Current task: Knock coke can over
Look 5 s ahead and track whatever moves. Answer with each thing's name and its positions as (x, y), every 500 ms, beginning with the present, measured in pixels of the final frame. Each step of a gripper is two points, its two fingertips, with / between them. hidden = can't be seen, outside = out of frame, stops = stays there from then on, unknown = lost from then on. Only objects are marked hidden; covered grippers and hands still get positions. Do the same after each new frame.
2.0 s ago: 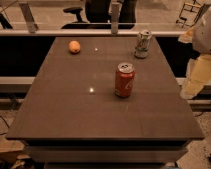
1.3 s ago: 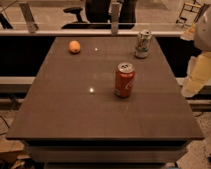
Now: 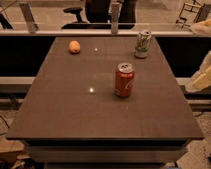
robot gripper: (188, 88)/(192, 28) (180, 90)/(185, 30) (169, 93)/(173, 35) (162, 93)/(166, 38) (156, 91)/(162, 40) (149, 91)/(155, 42) (142, 94)/(148, 47) (138, 95)/(142, 50) (133, 96)/(137, 54) (131, 98)/(134, 57) (130, 99)/(133, 58)

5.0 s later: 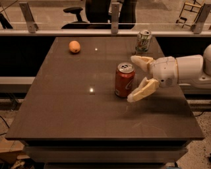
red coke can: (125, 80) (125, 80) (125, 80) (125, 80) (125, 80) (125, 77) (126, 76) (131, 74) (137, 72) (146, 69) (154, 67)
robot gripper: (130, 99)/(133, 58) (129, 97)/(131, 57) (128, 96)/(130, 56) (125, 92)/(127, 58) (119, 84)/(121, 64) (119, 81)/(121, 62) (120, 80)/(122, 62) (125, 78)/(127, 60) (130, 76)/(133, 58) (138, 74)/(140, 56) (146, 72)/(147, 53)

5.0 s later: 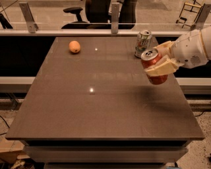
red coke can: (154, 67) (159, 68) (164, 70) (166, 69) (167, 68) (167, 69) (168, 70) (168, 72) (168, 77) (165, 79) (159, 80)
robot gripper: (146, 72)/(147, 53) (150, 75)/(151, 55) (154, 78)/(154, 57) (156, 78)/(155, 57) (158, 77)/(156, 56) (159, 77)/(157, 57) (160, 78)/(157, 58) (161, 81)/(158, 61) (161, 84)/(158, 64) (157, 86)/(154, 66) (151, 86)/(150, 67)

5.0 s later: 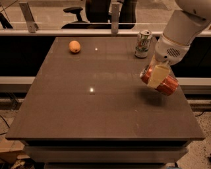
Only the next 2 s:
red coke can: (159, 80) (158, 80) (156, 80) (154, 79) (152, 79)
robot gripper: (151, 86)/(150, 67) (150, 87)/(148, 67) (148, 86)/(146, 67) (146, 86)/(145, 66) (145, 87)/(144, 65)

